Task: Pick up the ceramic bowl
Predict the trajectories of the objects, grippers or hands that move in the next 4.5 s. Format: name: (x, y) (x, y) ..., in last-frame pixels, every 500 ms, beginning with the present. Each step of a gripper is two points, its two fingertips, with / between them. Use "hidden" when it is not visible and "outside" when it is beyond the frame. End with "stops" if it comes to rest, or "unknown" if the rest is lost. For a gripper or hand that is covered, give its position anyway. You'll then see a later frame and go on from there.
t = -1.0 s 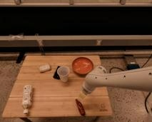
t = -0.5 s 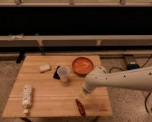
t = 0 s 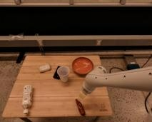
orange ceramic bowl: (83, 66) (83, 66) (83, 66) (83, 66) (83, 66) (83, 66) (83, 66) (84, 65) (86, 64) (85, 62)
robot's right gripper: (87, 87)/(79, 101) (87, 87)/(79, 101) (87, 87)/(79, 101) (86, 83)/(78, 97) (84, 74)/(78, 87) (83, 70)/(78, 82) (82, 71)/(79, 78) (81, 75)/(81, 76) (82, 73)/(82, 73) (81, 71)/(81, 72)

